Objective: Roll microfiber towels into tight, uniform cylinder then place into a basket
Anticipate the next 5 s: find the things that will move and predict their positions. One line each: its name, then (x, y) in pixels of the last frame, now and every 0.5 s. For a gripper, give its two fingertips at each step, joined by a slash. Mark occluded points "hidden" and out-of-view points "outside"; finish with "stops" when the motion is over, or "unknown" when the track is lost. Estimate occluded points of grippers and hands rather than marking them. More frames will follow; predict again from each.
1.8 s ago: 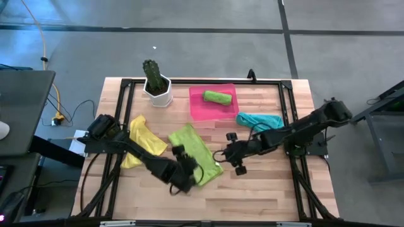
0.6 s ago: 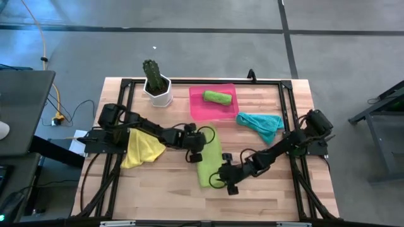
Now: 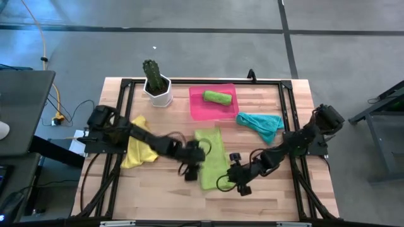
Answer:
robot's left gripper: (203, 164)/(203, 169) (200, 181)/(198, 188) (203, 181)/(199, 190) (206, 179)/(202, 187) (204, 182)/(202, 188) (203, 184)/(203, 186) (204, 188)/(203, 192) (206, 183)/(203, 189) (208, 186)/(205, 191) (207, 192)/(207, 192) (208, 194)/(208, 195)
robot's right gripper: (228, 182)/(227, 177) (229, 184)/(227, 179) (231, 188)/(227, 180) (229, 185)/(225, 178) (227, 184)/(226, 179) (228, 182)/(228, 181) (229, 182)/(229, 182) stops

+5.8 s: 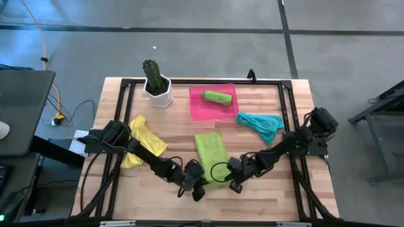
robot's right gripper: (230, 177)/(230, 177) (231, 175)/(231, 174) (228, 176)/(228, 170) (222, 180)/(222, 174) (224, 179)/(223, 174) (224, 179)/(223, 174) (223, 179)/(223, 173) (223, 178)/(223, 173) (222, 178)/(222, 173) (224, 174)/(224, 169) (227, 177)/(226, 172)

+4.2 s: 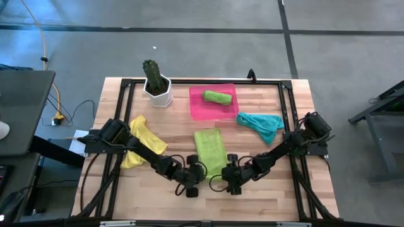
green microfiber towel: (211, 155) (210, 154) (210, 154) (207, 157) (205, 158) (202, 157) stops
robot's right gripper: (222, 178)/(222, 172) (226, 178)/(225, 172) (226, 175)/(225, 170) (227, 176)/(227, 176) (223, 174)/(223, 174) (221, 169)/(221, 169) (218, 166)/(218, 166) (220, 169)/(218, 165) (220, 182)/(218, 178) (221, 175)/(219, 170) (221, 174)/(218, 168)

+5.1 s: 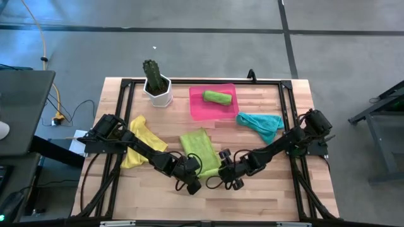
robot's left gripper: (197, 178)/(197, 179) (197, 179)/(198, 179) (197, 179)/(198, 179) (198, 181)/(198, 181) (197, 187)/(197, 187) (198, 186)/(198, 187) (198, 183)/(199, 184) (189, 175)/(189, 178) (197, 175)/(197, 180) (201, 179)/(199, 188) (197, 175)/(196, 184)
robot's right gripper: (221, 174)/(219, 169) (220, 173)/(219, 169) (220, 175)/(219, 170) (218, 173)/(218, 171) (220, 180)/(220, 180) (217, 173)/(217, 173) stops

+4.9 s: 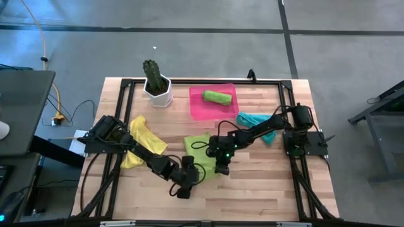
green microfiber towel: (203, 157) (201, 156) (200, 156) (200, 156) (201, 156) (201, 156) (201, 156) (201, 158) (203, 163) stops
robot's left gripper: (197, 176)/(196, 184) (197, 175)/(197, 180) (198, 177)/(198, 178) (198, 178)/(198, 179) (199, 179)/(199, 180) (199, 179)/(199, 180) (199, 179)/(199, 180) (200, 181)/(200, 181) (200, 185)/(201, 186) (201, 190)/(201, 190) (202, 186)/(202, 187)
robot's right gripper: (217, 172)/(217, 172) (215, 169)/(215, 169) (219, 178)/(216, 173) (219, 177)/(216, 172) (219, 176)/(216, 171) (218, 174)/(216, 169) (220, 170)/(218, 165) (221, 170)/(220, 169) (223, 180)/(223, 180) (223, 181)/(223, 181) (220, 178)/(220, 178)

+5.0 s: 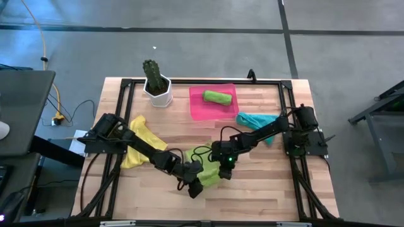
robot's left gripper: (202, 186)/(202, 187) (197, 178)/(197, 178) (196, 178)/(196, 178) (196, 178)/(196, 178) (196, 178)/(196, 178) (196, 178)/(196, 178) (196, 178)/(196, 178) (196, 178)/(196, 178) (198, 178)/(199, 179) (196, 171)/(198, 175) (197, 178)/(196, 184)
robot's right gripper: (220, 178)/(220, 178) (218, 177)/(218, 177) (220, 175)/(219, 171) (215, 182)/(212, 177) (213, 178)/(211, 172) (213, 177)/(210, 172) (214, 179)/(212, 174) stops

